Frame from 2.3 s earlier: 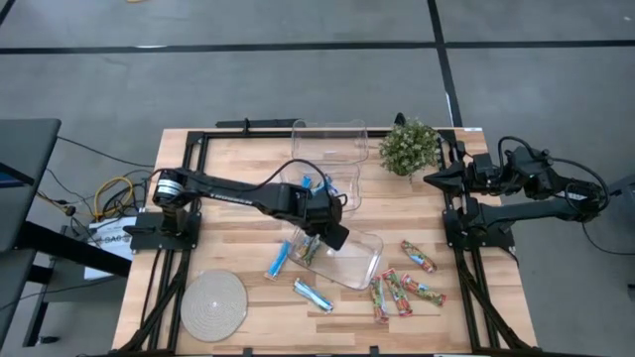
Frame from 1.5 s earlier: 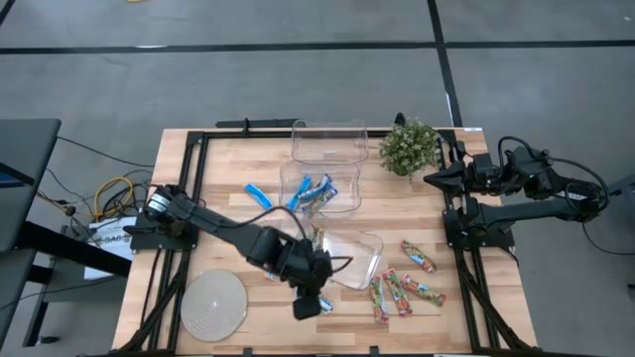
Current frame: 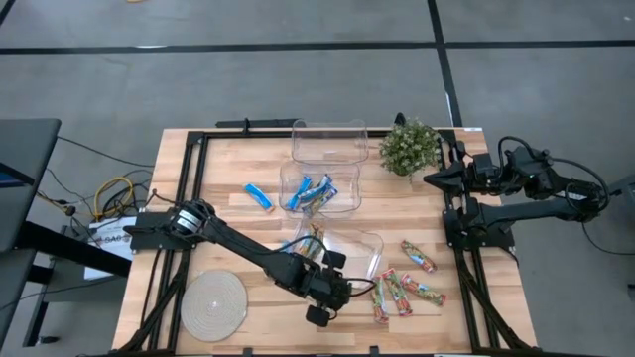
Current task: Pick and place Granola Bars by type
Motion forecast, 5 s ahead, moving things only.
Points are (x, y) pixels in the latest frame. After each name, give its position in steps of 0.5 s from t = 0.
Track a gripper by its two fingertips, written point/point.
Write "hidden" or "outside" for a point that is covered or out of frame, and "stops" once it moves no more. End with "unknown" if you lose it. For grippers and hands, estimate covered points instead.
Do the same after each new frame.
clear plastic container: (335, 255) (335, 252) (335, 243) stops
robot's left gripper: (344, 286)/(341, 294) (348, 289)/(345, 298) (353, 275)/(351, 283) (353, 267)/(352, 276) (341, 269)/(341, 278) (307, 253)/(311, 261) (305, 239)/(310, 246) (290, 214)/(295, 221) (252, 197)/(258, 202) (256, 195)/(263, 197) (255, 191)/(261, 188)

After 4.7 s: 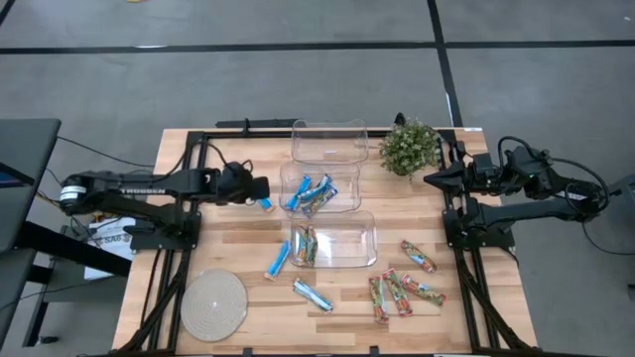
robot's left gripper: (256, 191)/(262, 191) (252, 191)/(257, 188) (255, 190)/(260, 186) (257, 190)/(262, 186) (258, 183)/(263, 179) (257, 183)/(262, 179) (258, 185)/(263, 181) (252, 194)/(257, 190) (256, 202)/(264, 196) (254, 197)/(263, 187) (259, 205)/(268, 195)

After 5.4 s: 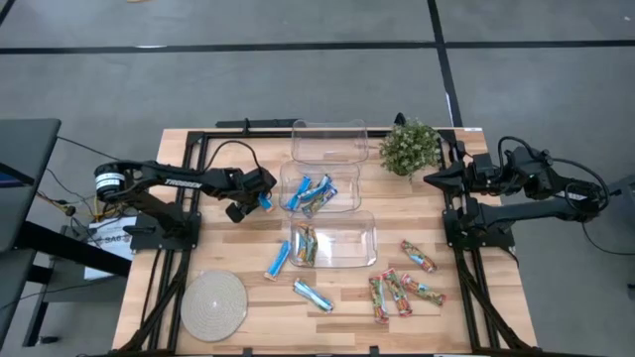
blue granola bar: (259, 197) (258, 198) (258, 195) (255, 191) (264, 192) (273, 193) (283, 195) (300, 207) (312, 223) (315, 230) (319, 236)
robot's left gripper: (259, 204)/(267, 196) (261, 202)/(264, 199) (264, 198)/(266, 197) (260, 191)/(261, 189) (260, 187)/(261, 186) (271, 190)/(273, 190) (289, 197)/(291, 197) (307, 208)/(308, 208) (317, 226)/(319, 226) (324, 237)/(326, 238) (324, 238)/(326, 239)

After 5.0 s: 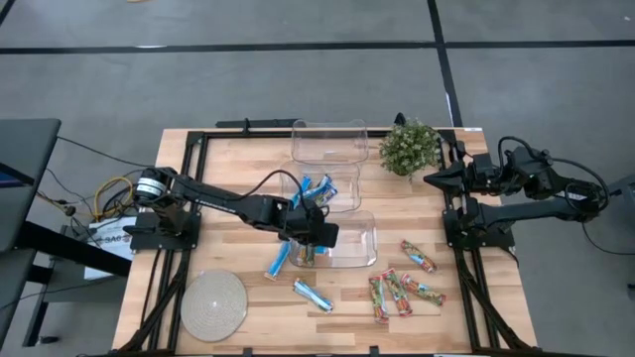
robot's left gripper: (324, 238)/(326, 239) (322, 242)/(324, 242) (319, 245)/(325, 245) (318, 244)/(326, 245) (318, 246)/(326, 247) (312, 236)/(317, 236) (274, 214)/(278, 215) (256, 216)/(259, 219) (265, 217)/(268, 220) (267, 235)/(269, 238) (263, 253)/(265, 256)

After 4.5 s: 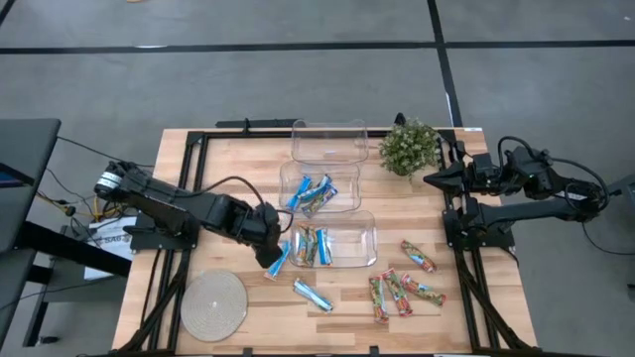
robot's left gripper: (267, 235)/(269, 238) (263, 253)/(265, 256) (271, 254)/(279, 265) (267, 259)/(277, 272) (272, 254)/(281, 266) (274, 251)/(284, 263) (273, 251)/(282, 264) (272, 255)/(281, 267) (274, 259)/(278, 265) (272, 265)/(274, 268) (268, 262)/(271, 265)

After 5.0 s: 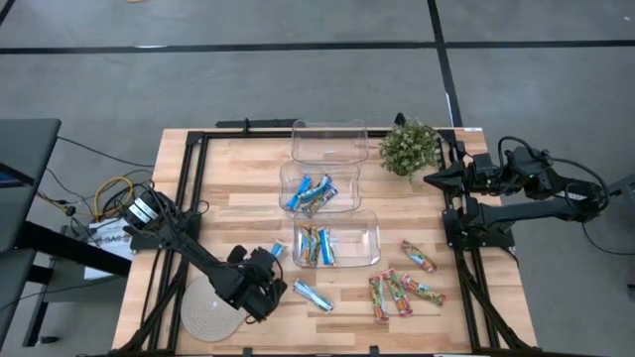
blue granola bar: (271, 259) (269, 247) (285, 219) (307, 200) (334, 195) (340, 190) (342, 186) (343, 182) (345, 202) (347, 221) (347, 233)
robot's left gripper: (268, 262)/(271, 265) (265, 251)/(268, 253) (278, 228)/(281, 231) (303, 209)/(307, 212) (335, 202)/(339, 205) (341, 203)/(345, 205) (341, 203)/(345, 205) (343, 191)/(347, 193) (355, 207)/(359, 207) (353, 230)/(357, 230) (350, 240)/(354, 240)

